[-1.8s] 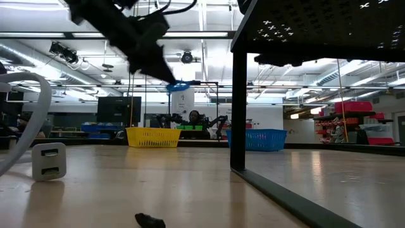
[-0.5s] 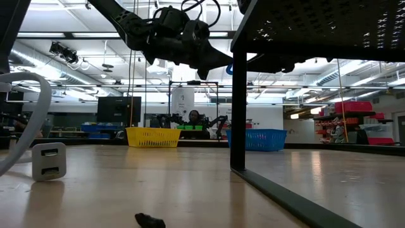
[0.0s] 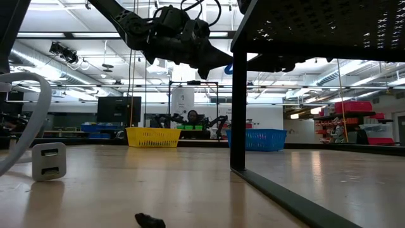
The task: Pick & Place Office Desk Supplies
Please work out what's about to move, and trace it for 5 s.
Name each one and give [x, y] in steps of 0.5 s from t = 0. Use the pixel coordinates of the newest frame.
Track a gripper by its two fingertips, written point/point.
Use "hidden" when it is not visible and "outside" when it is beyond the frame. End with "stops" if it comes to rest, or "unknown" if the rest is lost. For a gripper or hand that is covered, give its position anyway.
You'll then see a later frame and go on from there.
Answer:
blue plastic ring clip: [235, 69] [234, 71] [249, 91] [258, 103] hidden hidden hidden hidden hidden hidden hidden
robot's left gripper: [233, 59]/[232, 58] [227, 55]/[226, 49] [208, 72]/[209, 66] [211, 69]/[212, 63] [211, 70]/[212, 64] [202, 53]/[201, 48] [172, 58]/[170, 52] [108, 78]/[100, 62] outside outside outside
robot's right gripper: [238, 67]/[238, 67] [239, 70]/[238, 70] [254, 94]/[254, 94] [260, 115]/[260, 115] [258, 120]/[262, 118] [238, 101]/[240, 100] [252, 11]/[249, 17] [302, 7]/[296, 17] [301, 13]/[296, 23] [299, 17]/[295, 25] [299, 17]/[295, 25]

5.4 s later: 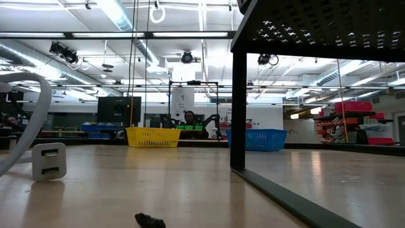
blue plastic ring clip: hidden hidden hidden hidden [109, 65] [173, 46] [224, 39] [237, 49] [248, 58] [247, 60] [251, 62]
white coiled cable: [22, 122] [25, 124] [27, 126] [30, 128] stops
robot's left gripper: outside outside outside outside [51, 61]/[51, 61] [182, 27]/[182, 27] [232, 46]/[232, 46] [235, 54]/[235, 54] [245, 52]/[245, 52] stops
robot's right gripper: [299, 17]/[295, 25] [299, 17]/[295, 25] [299, 17]/[295, 25] [299, 16]/[295, 23] [297, 22]/[293, 29] [281, 38]/[276, 43] [277, 36]/[273, 43] [261, 44]/[261, 54] [245, 51]/[245, 60] [246, 56]/[247, 64] [247, 65]/[248, 65]

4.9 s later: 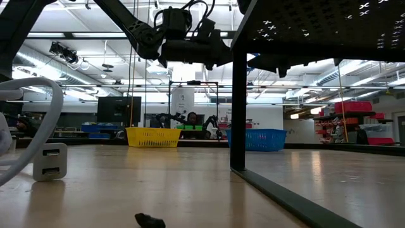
blue plastic ring clip: [250, 60] [254, 73] hidden hidden hidden hidden hidden hidden hidden hidden hidden
robot's left gripper: [244, 54]/[244, 54] [244, 54]/[245, 52] [234, 56]/[236, 53] [227, 58]/[229, 54] [226, 61]/[228, 59] [221, 71]/[224, 70] [213, 67]/[215, 65] [196, 57]/[198, 57] [188, 66]/[190, 66] stops
robot's right gripper: [247, 63]/[247, 63] [252, 74]/[252, 74] [258, 87]/[258, 87] [248, 105]/[250, 106] [248, 103]/[251, 105] [278, 103]/[274, 102] [285, 121]/[279, 120] [281, 126]/[274, 124] [285, 127]/[277, 126] [285, 134]/[278, 133] [281, 139]/[279, 139]

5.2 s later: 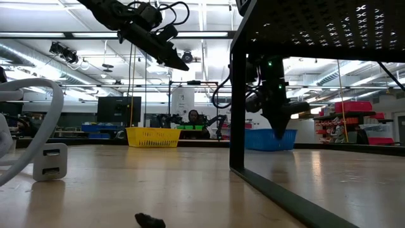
blue plastic basket: [266, 139] [268, 130] [275, 113] [287, 76] [303, 66] [312, 66] [311, 68] [310, 71] [307, 66] [305, 61] [296, 43]
robot's left gripper: [187, 69]/[189, 69] [187, 69]/[189, 69] [187, 69]/[189, 69] [187, 69]/[189, 68] [185, 73]/[187, 72] [185, 73]/[187, 72] [185, 73]/[187, 72] [185, 73]/[187, 72] [186, 73]/[187, 71] [190, 69]/[190, 66] [207, 18]/[198, 9]
robot's right gripper: [279, 138]/[279, 138] [276, 131]/[275, 131] [277, 116]/[277, 116] [295, 78]/[295, 77] [298, 47]/[298, 47] [325, 34]/[325, 34] [329, 63]/[329, 63] [317, 68]/[317, 68] [303, 76]/[303, 75] [321, 53]/[320, 53] [326, 22]/[326, 22]

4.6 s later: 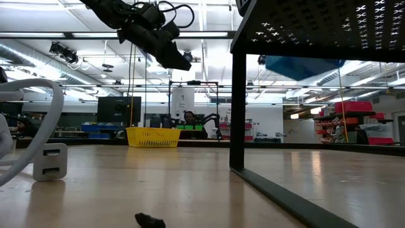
blue plastic basket: [304, 60] [300, 43] [316, 44] [339, 39] hidden hidden hidden hidden hidden hidden hidden
robot's left gripper: [190, 69]/[190, 66] [213, 9]/outside [227, 36]/[223, 28] [227, 39]/[225, 32] [228, 42]/[226, 35] [227, 44]/[225, 37] [227, 44]/[225, 37] [227, 44]/[225, 37] [227, 42]/[224, 35] stops
robot's right gripper: [323, 41]/[323, 41] [329, 20]/[328, 20] outside outside outside outside outside outside outside outside outside

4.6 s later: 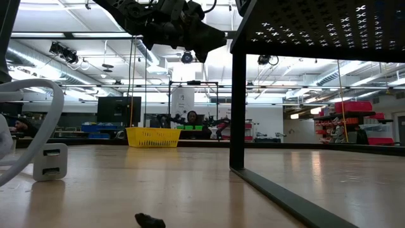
robot's left gripper: [227, 40]/[224, 34] [226, 39]/[223, 32] [226, 39]/[223, 32] [226, 38]/[223, 32] [226, 38]/[223, 31] [226, 38]/[223, 31] [226, 36]/[222, 30] [226, 36]/[222, 30] [226, 36]/[222, 30] [226, 37]/[222, 30] [223, 35]/[218, 26]
robot's right gripper: outside outside outside [338, 7]/[338, 7] outside outside outside outside outside outside outside

